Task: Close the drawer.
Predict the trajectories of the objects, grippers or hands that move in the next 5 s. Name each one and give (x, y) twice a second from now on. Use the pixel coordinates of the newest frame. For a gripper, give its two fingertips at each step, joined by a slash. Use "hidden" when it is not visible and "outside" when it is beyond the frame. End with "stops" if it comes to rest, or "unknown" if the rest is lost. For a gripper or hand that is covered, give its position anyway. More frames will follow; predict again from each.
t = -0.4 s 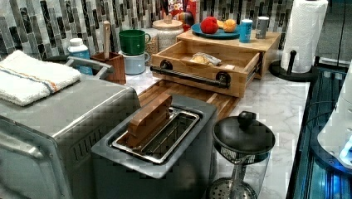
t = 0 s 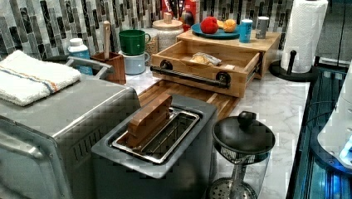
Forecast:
wooden drawer with black handle: (206, 67) (206, 67) (206, 67) (206, 67) (206, 67) (206, 66) (206, 66) (208, 65) (211, 62) (215, 59) (222, 54)
black robot gripper: (172, 18)/(182, 14) (172, 24)/(183, 19) (173, 31)/(183, 24) (170, 41)/(177, 36) (166, 53)/(168, 52) (173, 65)/(175, 64) (180, 78)/(182, 76) (187, 86)/(188, 85) (190, 81)/(192, 79) (193, 76)/(195, 74) (202, 69)/(204, 68)

